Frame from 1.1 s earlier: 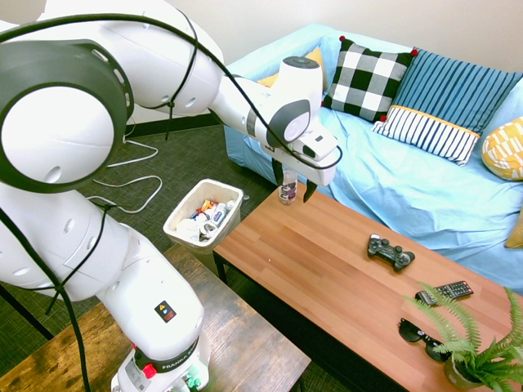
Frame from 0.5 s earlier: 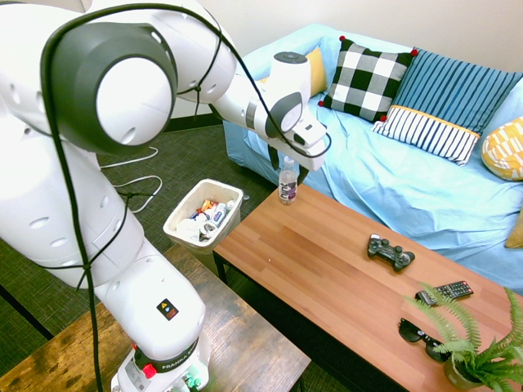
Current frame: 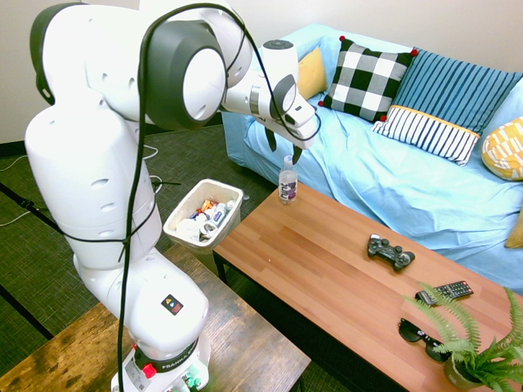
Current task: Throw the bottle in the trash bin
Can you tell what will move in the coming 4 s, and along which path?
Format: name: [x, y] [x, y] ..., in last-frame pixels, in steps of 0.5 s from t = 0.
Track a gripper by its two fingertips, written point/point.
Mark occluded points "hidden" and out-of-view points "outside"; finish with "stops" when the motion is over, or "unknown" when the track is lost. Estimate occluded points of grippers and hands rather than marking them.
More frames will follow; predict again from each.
clear plastic bottle with purple label: [288, 182] [288, 182] [288, 182] [288, 182] [289, 181] [273, 175] [223, 171] [216, 191] [206, 189]
gripper: [295, 162]/[276, 150] [297, 167]/[280, 156] [298, 173]/[282, 162] [298, 173]/[283, 162] [296, 171]/[288, 165] [284, 152]/[278, 148] [220, 153]/[214, 150] [212, 179]/[205, 178] [215, 180]/[206, 177]

